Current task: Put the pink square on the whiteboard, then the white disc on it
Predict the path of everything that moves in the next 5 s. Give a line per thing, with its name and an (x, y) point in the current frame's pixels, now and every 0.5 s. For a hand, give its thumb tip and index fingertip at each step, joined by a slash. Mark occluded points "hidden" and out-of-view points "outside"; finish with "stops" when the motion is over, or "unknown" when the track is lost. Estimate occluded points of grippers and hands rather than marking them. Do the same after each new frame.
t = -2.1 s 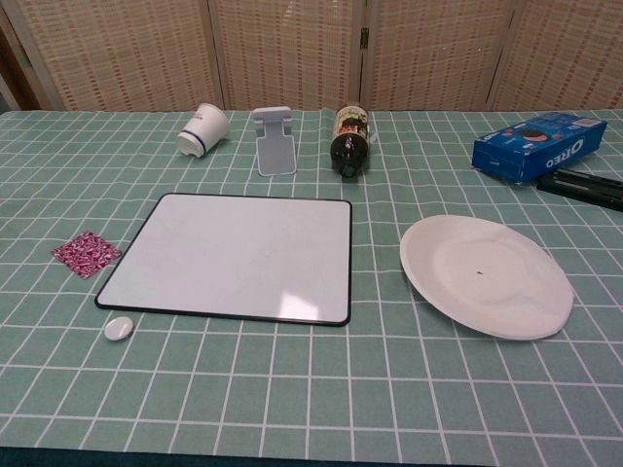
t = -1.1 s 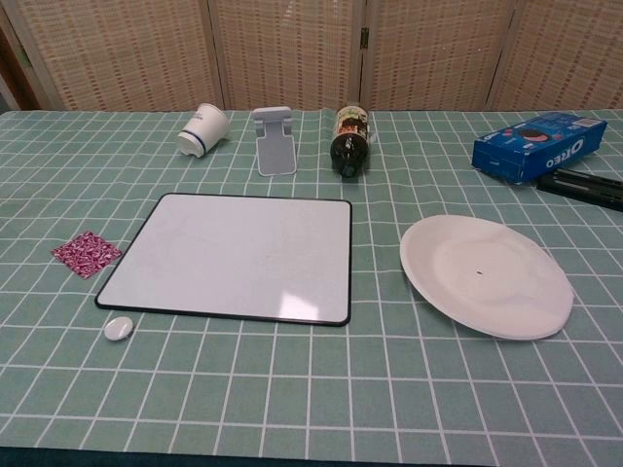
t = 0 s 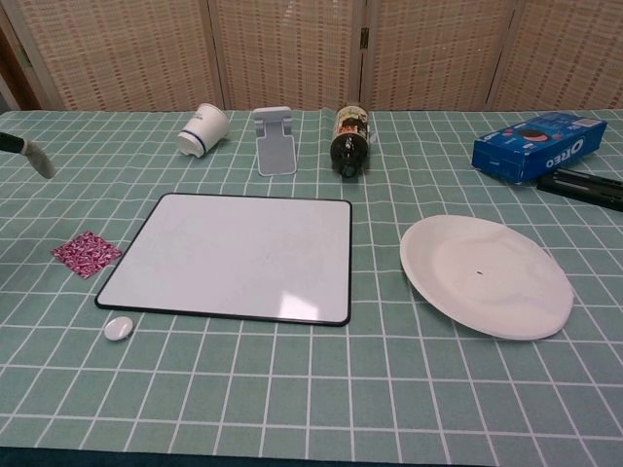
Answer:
pink patterned square: (87, 254) (87, 254) (87, 254) (87, 254) (86, 255) (86, 255) (85, 257) (83, 257) (100, 226) (162, 227) (199, 247)
robot hand: (0, 216)/(51, 176) (21, 239)/(71, 210) (45, 252)/(91, 226) (60, 258)/(104, 233) (57, 264)/(105, 239) (60, 263)/(107, 240) (61, 266)/(106, 244) (60, 263)/(101, 241) (82, 234)/(117, 209) (137, 236)/(180, 210) (147, 239)/(194, 207)

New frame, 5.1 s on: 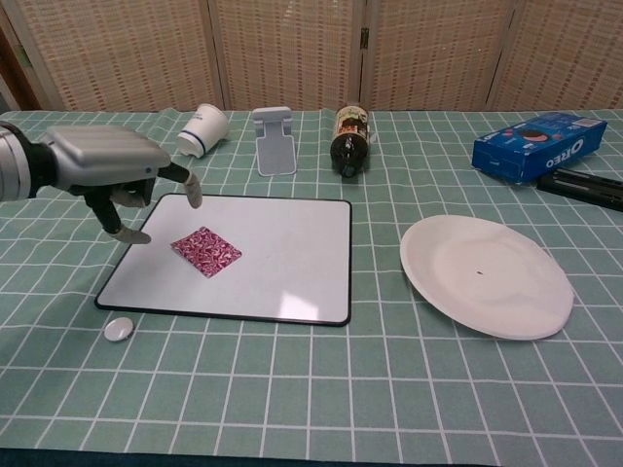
small white disc: (119, 329) (119, 329) (119, 329) (119, 329) (119, 329) (118, 329) (117, 330) (116, 327) (114, 313) (149, 258) (180, 242)
robot hand: (149, 239)/(197, 206) (105, 265)/(151, 240) (83, 319)/(139, 293) (89, 341)/(138, 319) (105, 336)/(147, 313) (104, 336)/(139, 318) (102, 337)/(131, 322) (102, 334)/(132, 319) (101, 322)/(128, 304) (139, 269)/(161, 248) (171, 253)/(190, 233)

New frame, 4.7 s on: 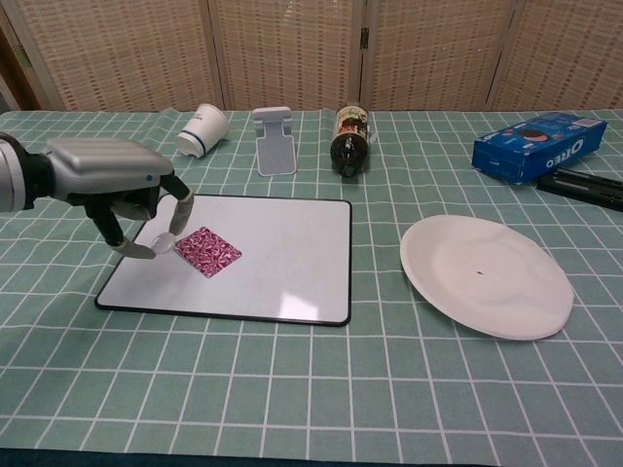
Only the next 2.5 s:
small white disc: (163, 242) (192, 242) (208, 241) (212, 245) stops
robot hand: (154, 254)/(174, 233) (182, 252)/(201, 233) (199, 249)/(217, 232) (195, 233)/(225, 204) (128, 197)/(159, 156) (67, 170)/(92, 123)

